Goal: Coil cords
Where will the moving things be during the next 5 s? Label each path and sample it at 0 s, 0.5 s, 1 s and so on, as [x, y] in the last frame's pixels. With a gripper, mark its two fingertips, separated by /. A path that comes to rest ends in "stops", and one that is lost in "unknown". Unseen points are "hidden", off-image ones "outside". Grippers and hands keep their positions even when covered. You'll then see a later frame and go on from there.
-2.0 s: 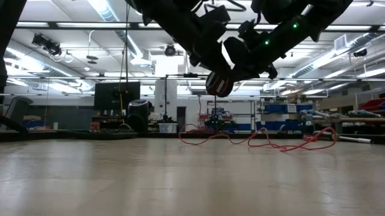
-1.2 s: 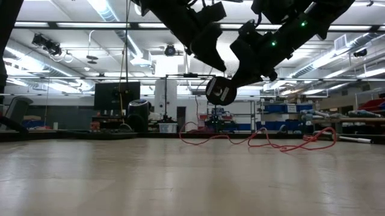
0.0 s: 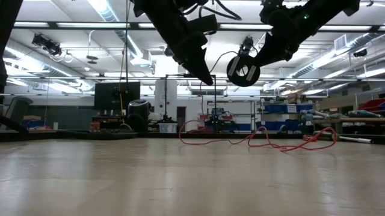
black spool: [243, 71] [244, 73] [243, 71] [240, 66] [240, 65] [248, 76] [250, 80] [236, 66] [216, 44] [205, 59] [202, 76]
robot's left gripper: [209, 83]/[211, 84] [199, 90]/[200, 93] [202, 90]/[202, 90] [202, 101]/[202, 101] [205, 107]/[205, 107] [215, 102]/[215, 102] [205, 84]/[205, 84] [196, 97]/[196, 97] [199, 93]/[199, 93] [200, 92]/[200, 92] [206, 80]/[206, 80]
robot's right gripper: [250, 67]/[250, 67] [251, 69]/[251, 69] [251, 68]/[251, 68] [247, 64]/[247, 64] [246, 61]/[246, 61] [255, 73]/[255, 73] [259, 77]/[259, 77] [242, 63]/[242, 63] [226, 43]/[226, 43] [213, 59]/[213, 59] [211, 76]/[211, 76]

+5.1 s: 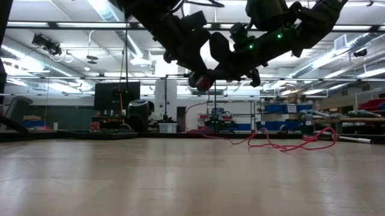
black spool: [202, 79] [201, 82] [199, 76] [202, 82] [214, 80] [226, 71] [238, 69] [240, 67] [240, 64] [239, 62] [233, 59]
robot's left gripper: [208, 75]/[208, 75] [208, 76]/[208, 76] [215, 70]/[215, 70] [216, 66]/[216, 66] [205, 67]/[205, 67] [207, 69]/[207, 69] [207, 89]/[207, 89] [213, 85]/[216, 83] [198, 105]/[201, 105] [193, 109]/[195, 109] [198, 105]/[198, 105]
robot's right gripper: [210, 77]/[210, 77] [210, 80]/[210, 80] [208, 74]/[208, 74] [211, 80]/[211, 80] [222, 78]/[222, 78] [235, 65]/[235, 65] [243, 65]/[243, 65] [248, 66]/[248, 66] [247, 61]/[247, 61] [247, 60]/[247, 60] [242, 56]/[242, 56]

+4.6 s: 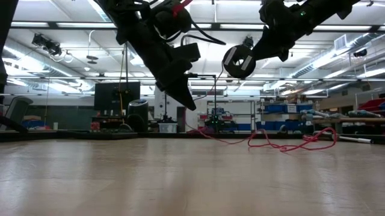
black spool: [239, 62] [231, 59] [216, 69] [210, 82] [208, 86] [215, 80] [225, 69] [233, 60] [236, 64] [239, 68] [236, 64]
red cord: [257, 132] [259, 132] [264, 133] stops
robot's left gripper: [194, 109]/[194, 109] [199, 104]/[199, 104] [211, 97]/[211, 97] [221, 81]/[221, 81] [216, 69]/[216, 69] [197, 76]/[197, 76] [202, 76]/[202, 76] [216, 81]/[216, 82] [209, 86]/[212, 87] [222, 63]/[226, 62] [227, 59]/[229, 57]
robot's right gripper: [246, 59]/[246, 59] [240, 55]/[240, 55] [223, 64]/[223, 64] [219, 85]/[219, 85] [216, 82]/[216, 82] [225, 82]/[225, 82] [236, 54]/[236, 54] [237, 54]/[237, 54] [248, 69]/[248, 69] [245, 65]/[245, 65] [238, 52]/[238, 52]

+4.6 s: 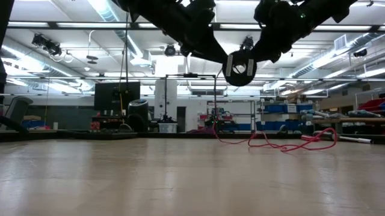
black spool: [239, 68] [235, 63] [231, 57] [229, 50] [234, 38] [240, 27] [229, 43] [214, 66] [212, 66] [218, 56] [222, 45]
red cord: [266, 133] [266, 132] [266, 131] [267, 130] [269, 127] [271, 124] [275, 124] [279, 124] [271, 122] [269, 120] [272, 119]
robot's left gripper: [224, 61]/[228, 59] [228, 58]/[229, 57] [222, 66]/[222, 66] [221, 45]/[221, 45] [229, 29]/[229, 29] [231, 23]/[231, 23] [221, 37]/[221, 37] [204, 65]/[204, 65] [201, 69]/[201, 69] [208, 61]/[208, 61] [215, 48]/[215, 48]
robot's right gripper: [243, 62]/[243, 62] [238, 52]/[238, 52] [244, 45]/[244, 47] [251, 75]/[251, 78] [227, 80]/[228, 83] [221, 74]/[222, 76] [239, 96]/[239, 96] [245, 62]/[245, 62] [220, 45]/[220, 46] [209, 42]/[210, 45] [215, 53]/[217, 54]

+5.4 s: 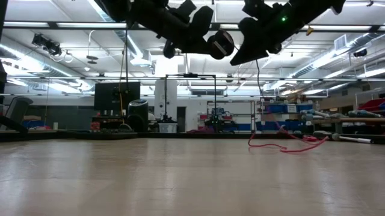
black spool: [221, 45] [222, 45] [223, 45] [223, 45] [223, 47] [223, 47] [223, 47] [223, 46] [222, 51] [220, 56] [219, 60]
red cord: [276, 118] [277, 119] [276, 119] [276, 119] [275, 119] [273, 119] [272, 119] [271, 119] [271, 118] [266, 117] [253, 115]
robot's left gripper: [213, 52]/[213, 52] [212, 54]/[212, 54] [214, 52]/[214, 52] [214, 53]/[214, 53] [214, 54]/[214, 54] [213, 54]/[214, 54] [214, 54]/[214, 54] [214, 53]/[214, 53] [214, 54]/[214, 54] [209, 67]/[209, 67] [208, 67]/[208, 67]
robot's right gripper: [231, 63]/[233, 63] [235, 64]/[236, 63] [243, 75]/[244, 74] [240, 74]/[243, 71] [242, 67]/[246, 69] [241, 65]/[245, 68] [242, 58]/[245, 63] [234, 66]/[235, 68] [230, 58]/[230, 58] [233, 42]/[233, 42] [210, 40]/[210, 40]

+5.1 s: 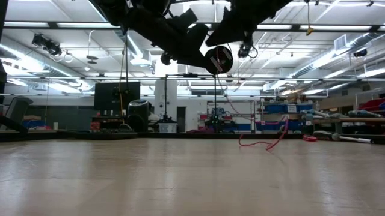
black spool: [218, 61] [223, 47] [226, 39] [229, 38] [229, 39] [218, 58] [215, 57] [214, 58] [216, 56] [218, 50] [220, 44]
red cord: [250, 115] [253, 116] [259, 114] [270, 108] [278, 109] [260, 117] [244, 121] [235, 123] stops
robot's left gripper: [209, 66]/[209, 66] [216, 56]/[217, 56] [222, 44]/[222, 44] [221, 46]/[221, 46] [221, 49]/[221, 48] [210, 69]/[210, 69] [201, 75]/[201, 75] [204, 69]/[204, 69] [208, 65]/[208, 65] [212, 58]/[212, 58] [213, 56]/[213, 56]
robot's right gripper: [208, 44]/[208, 44] [213, 57]/[213, 57] [233, 69]/[233, 69] [263, 55]/[263, 55] [264, 43]/[264, 43] [239, 43]/[239, 43] [217, 40]/[219, 40] [226, 53]/[228, 54] [227, 81]/[228, 84] [218, 87]/[220, 91] [217, 89]/[218, 90]

